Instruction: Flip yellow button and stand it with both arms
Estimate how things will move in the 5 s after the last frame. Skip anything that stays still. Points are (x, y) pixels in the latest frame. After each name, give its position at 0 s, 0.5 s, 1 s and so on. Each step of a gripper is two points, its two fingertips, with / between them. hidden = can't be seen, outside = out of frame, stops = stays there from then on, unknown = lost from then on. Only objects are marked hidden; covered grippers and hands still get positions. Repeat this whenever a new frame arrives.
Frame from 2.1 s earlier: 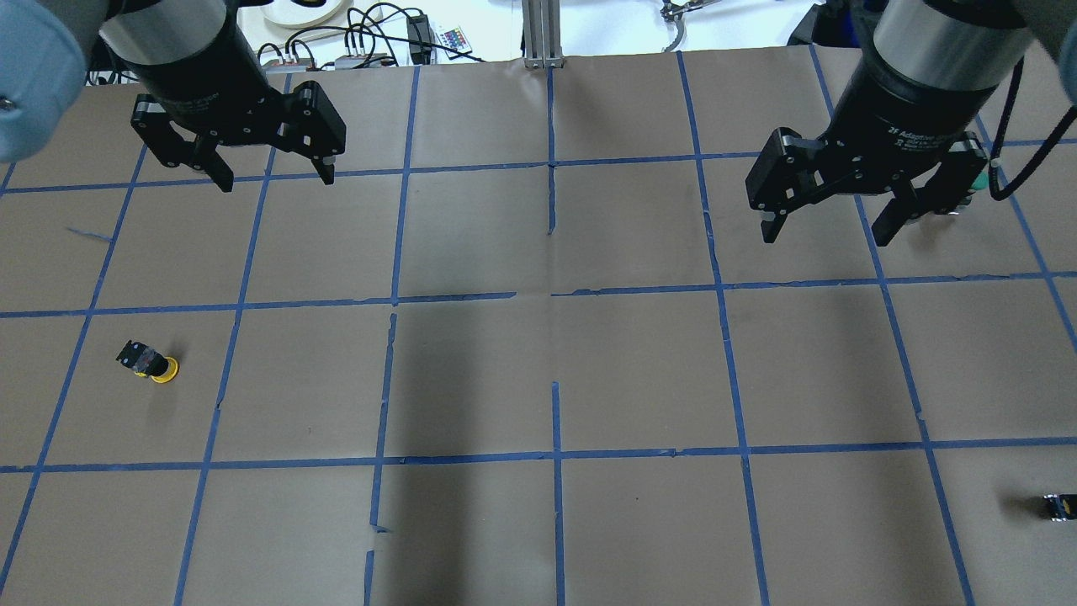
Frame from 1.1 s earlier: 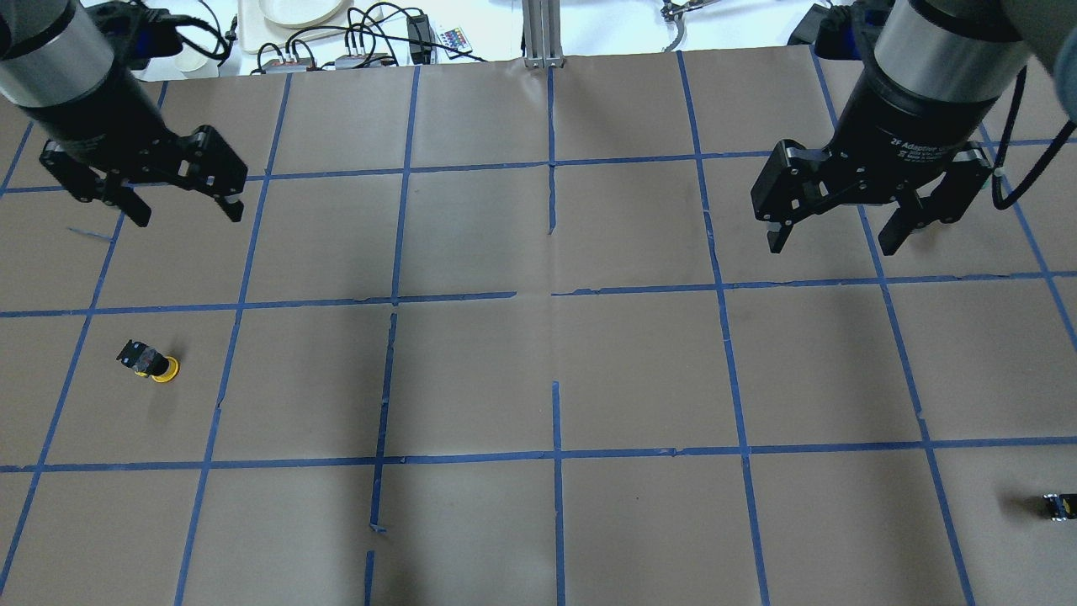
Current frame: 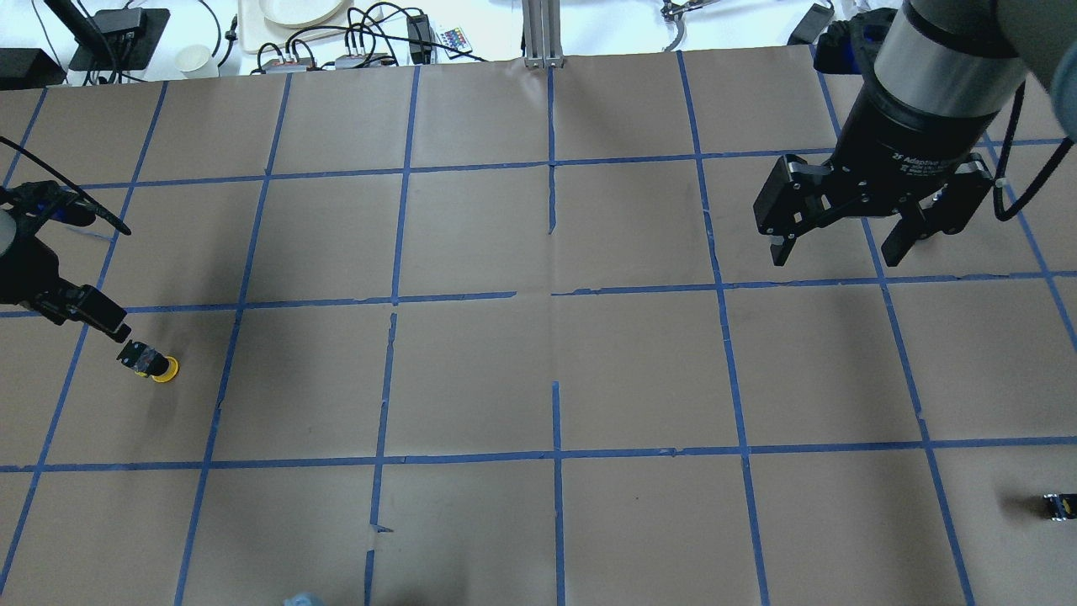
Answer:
yellow push button: (148, 362) (148, 362) (148, 362) (148, 362) (150, 361) (154, 342) (172, 298) (205, 220) (304, 146) (435, 121) (473, 102)
robot's left gripper: (64, 319)/(121, 334) (87, 341)/(134, 363) (100, 338)/(140, 363) (110, 349)/(149, 369) (121, 358)/(150, 372) (124, 343)/(141, 351) (145, 303)/(163, 311) (173, 231)/(185, 229) (268, 146)/(269, 124) (427, 145)/(429, 123) (467, 127)/(467, 104)
robot's right gripper: (784, 264)/(887, 264) (784, 269)/(886, 270) (784, 279)/(886, 280) (784, 281)/(886, 282) (785, 283)/(888, 284) (786, 283)/(889, 284) (791, 279)/(896, 276) (784, 251)/(886, 271) (763, 165)/(841, 226) (708, 74)/(757, 161) (678, 38)/(713, 130)

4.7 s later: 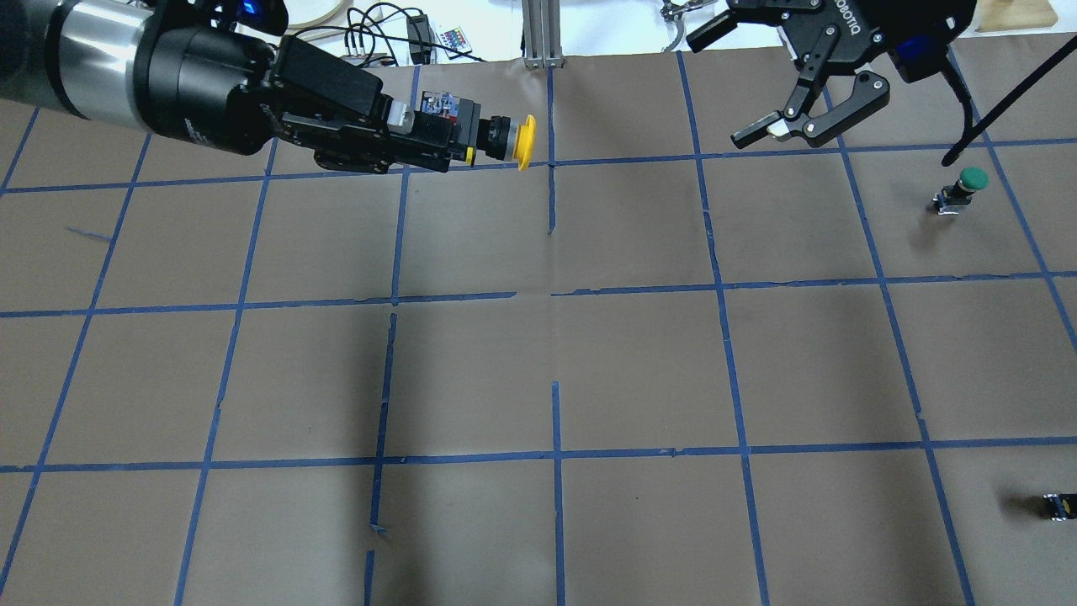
yellow push button: (469, 131) (476, 80) (480, 37) (484, 16) (489, 3) (488, 0) (494, 1) (506, 2) (518, 3) (535, 3) (615, 28)
robot's left gripper: (454, 156)/(455, 138) (465, 97)/(466, 66) (460, 75)/(462, 37) (465, 52)/(468, 12) (479, 16)/outside (482, 10)/outside (485, 11)/outside (501, 20)/outside (505, 30)/outside (499, 56)/outside (436, 113)/(451, 8)
robot's right gripper: (692, 56)/(733, 146) (666, 27)/(698, 120) outside/(666, 90) outside/(620, 97) outside/(592, 82) outside/(561, 65) outside/(549, 42) outside/(538, 32) outside/(532, 17) outside/(537, 13) (633, 10)/(637, 48)

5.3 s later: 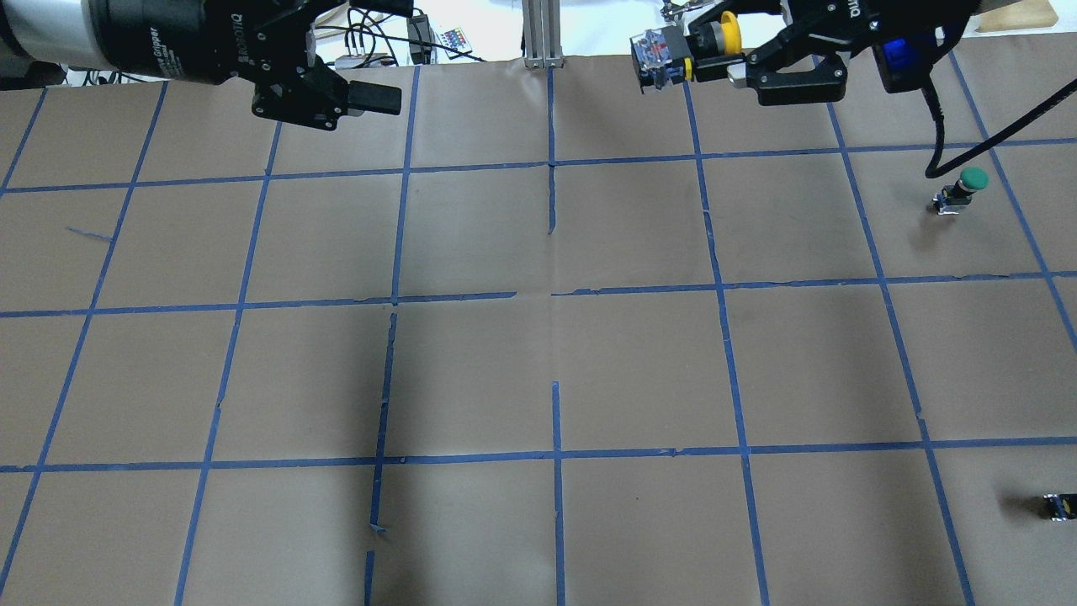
yellow push button: (683, 50) (772, 117) (861, 183) (953, 216) (992, 263) (1002, 289) (1003, 307) (996, 315) stops
robot's left gripper: (405, 99)/(417, 9) (425, 115)/(441, 61) (442, 147)/(462, 77) (397, 220)/(445, 161) (242, 243)/(326, 221) (191, 219)/(289, 219) (211, 189)/(304, 191) (216, 153)/(307, 160) stops
robot's right gripper: (686, 45)/(694, 82) (734, 120)/(752, 152) (842, 189)/(871, 203) (949, 209)/(975, 210) (986, 255)/(1010, 249) (993, 282)/(1017, 276) (995, 300)/(1018, 296) (987, 310)/(1010, 306) (987, 311)/(1011, 307) (982, 312)/(1021, 306) (993, 313)/(1046, 304)

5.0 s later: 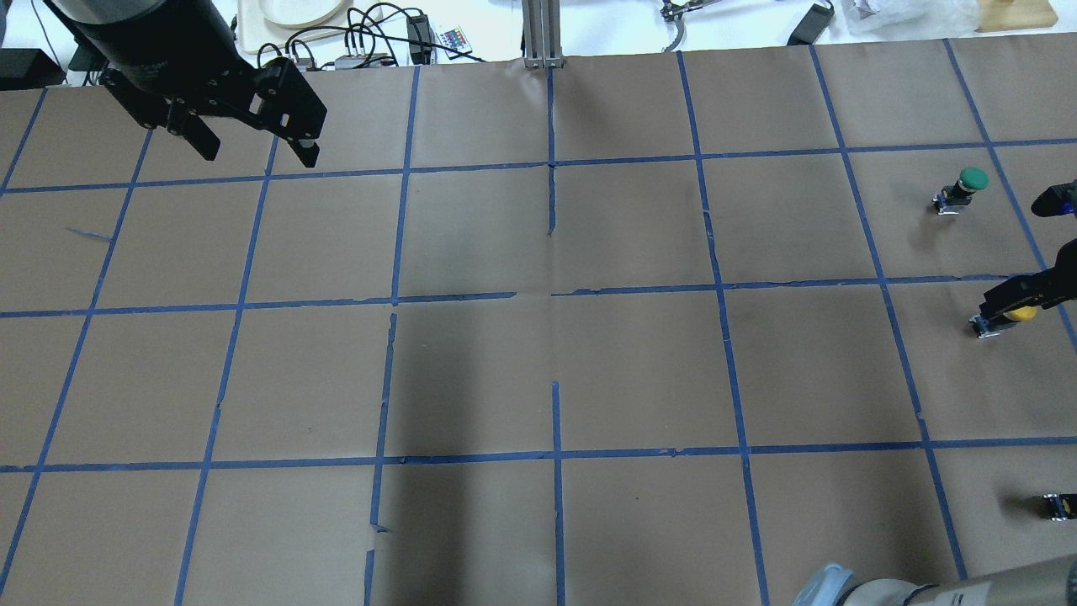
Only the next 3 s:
robot's right gripper: (993, 313)/(1045, 304) (1020, 297)/outside (965, 228)/(1045, 231) (824, 197)/(916, 197) (811, 225)/(911, 222) (779, 248)/(877, 241) (775, 252)/(872, 245)

